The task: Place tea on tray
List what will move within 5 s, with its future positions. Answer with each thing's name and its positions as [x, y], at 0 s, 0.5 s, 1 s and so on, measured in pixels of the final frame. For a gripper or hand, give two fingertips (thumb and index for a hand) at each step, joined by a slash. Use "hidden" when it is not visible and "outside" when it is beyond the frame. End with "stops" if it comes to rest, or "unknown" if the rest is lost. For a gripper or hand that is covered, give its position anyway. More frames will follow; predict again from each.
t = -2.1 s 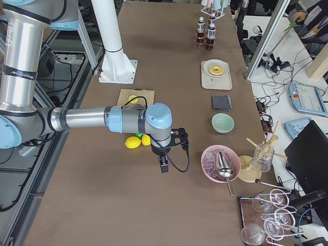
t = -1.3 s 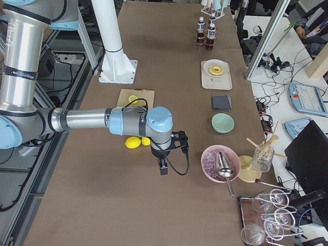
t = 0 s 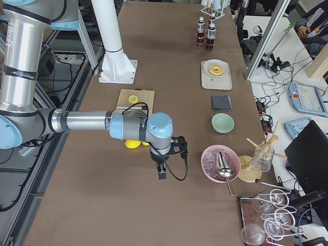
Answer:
human hand: [309, 32]/[306, 36] [306, 32]/[303, 36] outside outside outside [321, 7]/[318, 9] [323, 7]/[320, 9] stops
robot's left gripper: outside outside outside outside outside outside outside outside outside/[195, 3] [201, 9]/[199, 15] [201, 16]/[200, 22]

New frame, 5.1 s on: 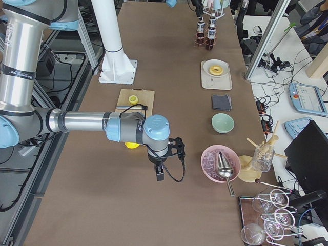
dark tea bottle with white cap: [200, 31] [200, 31] [200, 31] [200, 31] [200, 27] [201, 20] [201, 13] [194, 18] [182, 31] [176, 42] [173, 51]
human hand: [323, 7]/[321, 9] [323, 7]/[320, 9] [322, 7]/[319, 9] [321, 7]/[318, 9] [317, 7]/[314, 9] [310, 7]/[307, 7] [303, 7]/[300, 6] outside outside outside outside
robot's left gripper: [201, 17]/[200, 22] [200, 19]/[199, 24] [200, 19]/[199, 24] [200, 19]/[200, 24] [200, 21]/[200, 23] [203, 15]/[203, 16] [204, 1]/[204, 2] outside [183, 17]/[183, 18] [172, 39]/[173, 42] [169, 48]/[169, 51]
robot's right gripper: [157, 159]/[160, 177] [157, 159]/[160, 177] [158, 157]/[161, 175] [158, 157]/[161, 175] [158, 156]/[161, 174] [158, 156]/[161, 175] [157, 157]/[160, 175] [157, 156]/[160, 175] [159, 152]/[163, 170] [160, 149]/[164, 167] [160, 149]/[164, 167]

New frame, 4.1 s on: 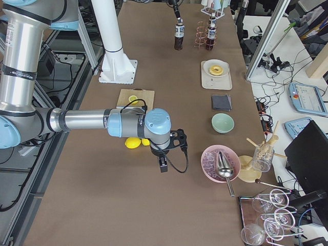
dark tea bottle with white cap: [179, 35] [175, 44] [172, 53] [168, 62] hidden hidden hidden [168, 63] stops
robot's left gripper: [179, 23]/[179, 25] [171, 44]/[171, 46] [168, 49]/[168, 52] [167, 50]/[167, 53] [166, 48]/[166, 53] [173, 34]/[172, 40] [184, 21]/[182, 27] [189, 16]/[186, 21] [190, 12]/[187, 17] stops
robot's right gripper: [160, 151]/[163, 168] [160, 149]/[164, 167] [160, 149]/[164, 166] [160, 148]/[165, 165] [162, 142]/[168, 158] [167, 113]/[172, 128] [172, 75]/[175, 87] [168, 50]/[169, 59] [169, 41]/[170, 48] [169, 46]/[171, 52] [169, 49]/[170, 55]

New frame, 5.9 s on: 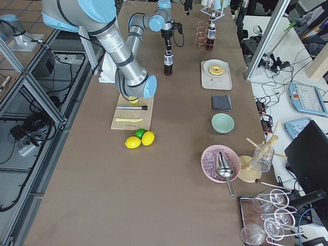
dark tea bottle with white cap: [168, 63] [173, 60] [188, 63] [203, 67] [215, 71] [217, 75] stops
robot's left gripper: [190, 12]/[187, 17] [190, 9]/[187, 14] outside/[185, 2] outside outside outside outside outside outside outside outside
robot's right gripper: [168, 51]/[169, 54] [176, 48]/[176, 51] [195, 48]/[195, 51] [213, 55]/[213, 58] [218, 60]/[219, 63] [220, 63]/[220, 66] [219, 60]/[221, 66] [219, 58]/[221, 67] [204, 83]/[206, 95] [185, 122]/[189, 137] [167, 148]/[170, 166]

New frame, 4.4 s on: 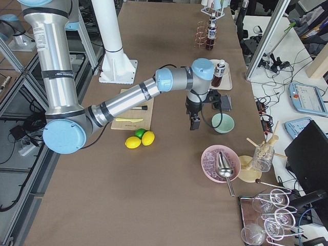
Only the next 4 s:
robot's right gripper: [189, 114]/[192, 128] [169, 145]/[172, 164] [164, 151]/[166, 170] stops

